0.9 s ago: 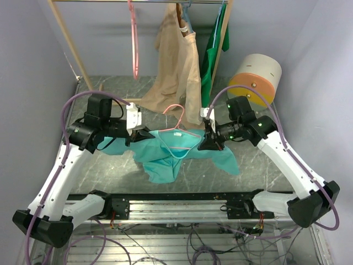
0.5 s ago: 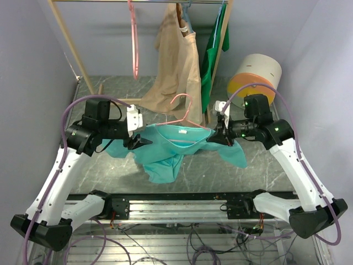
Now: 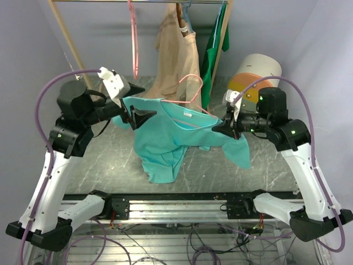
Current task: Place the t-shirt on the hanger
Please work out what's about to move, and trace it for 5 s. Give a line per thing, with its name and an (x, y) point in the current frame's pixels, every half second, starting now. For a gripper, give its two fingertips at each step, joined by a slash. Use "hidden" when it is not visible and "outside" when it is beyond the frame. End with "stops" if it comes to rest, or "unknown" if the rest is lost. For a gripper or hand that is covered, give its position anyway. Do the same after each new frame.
teal t-shirt: (178, 135) (193, 133) (194, 118) (197, 118) (186, 121) (170, 103) (165, 89) (159, 76) (158, 72) (162, 72) (163, 72)
pink hanger: (185, 108) (202, 103) (205, 77) (206, 74) (180, 75) (169, 52) (163, 37) (160, 27) (159, 24) (163, 25) (165, 28)
robot's left gripper: (144, 90)/(156, 111) (129, 74)/(147, 89) (126, 71)/(145, 82) (125, 70)/(144, 81) (126, 71)/(145, 81) (126, 74)/(145, 83) (126, 77)/(145, 87) (126, 80)/(145, 89) (125, 81)/(143, 91) (125, 83)/(144, 93) (127, 85)/(145, 94)
robot's right gripper: (212, 128)/(212, 128) (227, 131)/(228, 130) (226, 108)/(227, 108) (223, 111)/(223, 111) (197, 105)/(198, 105) (182, 87)/(182, 87) (170, 71)/(171, 70) (165, 58)/(166, 58) (164, 53)/(165, 53) (167, 52)/(168, 52) (167, 56)/(168, 55)

